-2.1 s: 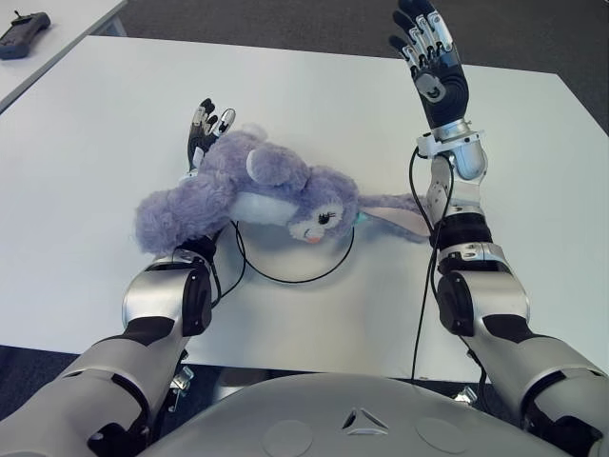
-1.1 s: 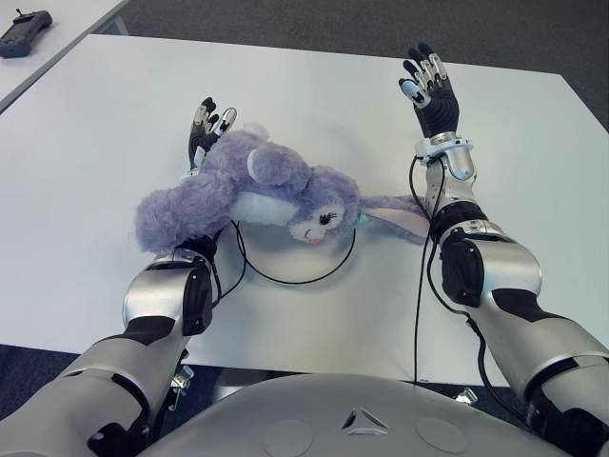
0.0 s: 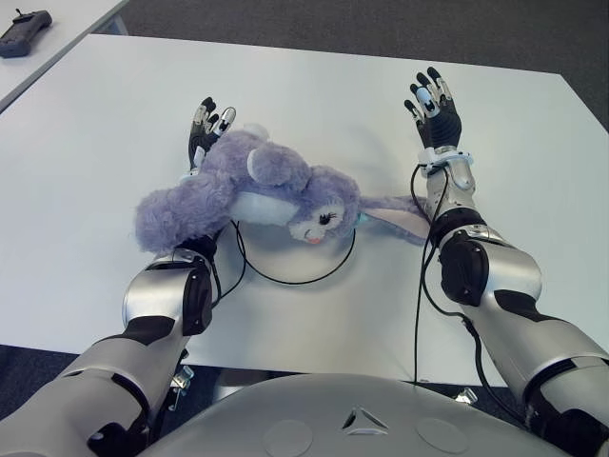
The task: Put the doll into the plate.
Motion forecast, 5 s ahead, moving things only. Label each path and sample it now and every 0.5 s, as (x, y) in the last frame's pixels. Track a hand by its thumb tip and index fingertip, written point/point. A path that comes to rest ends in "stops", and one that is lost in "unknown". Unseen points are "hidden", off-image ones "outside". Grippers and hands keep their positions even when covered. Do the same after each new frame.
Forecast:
purple plush bunny doll: (257, 193) (257, 193) (257, 193) (255, 194) (253, 195) (252, 195) (249, 195) (241, 197) (232, 201) (224, 208) (223, 209)
left robot hand: (231, 109)/(209, 98) (231, 109)/(209, 98) (229, 109)/(207, 98) (228, 109)/(207, 99) (227, 109)/(207, 99) (227, 109)/(206, 99) (225, 109)/(204, 99) (221, 110)/(200, 100) stops
right robot hand: (421, 89)/(430, 69) (429, 93)/(435, 76) (434, 107)/(437, 92) (415, 115)/(423, 102) (396, 124)/(410, 111) (391, 125)/(409, 112) (392, 124)/(410, 112) (386, 125)/(405, 113) (367, 131)/(391, 112) (330, 149)/(357, 108) (319, 157)/(340, 112)

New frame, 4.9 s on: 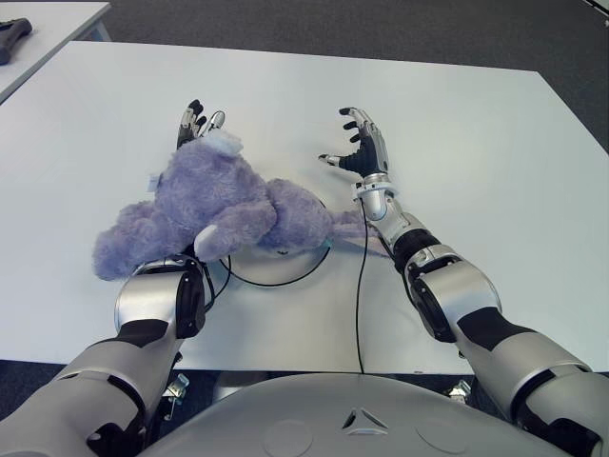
right robot hand: (320, 157)/(341, 111) (318, 159)/(337, 112) (318, 158)/(338, 111) (321, 156)/(344, 108) (329, 149)/(357, 108) (341, 139)/(374, 112) (344, 139)/(376, 114) stops

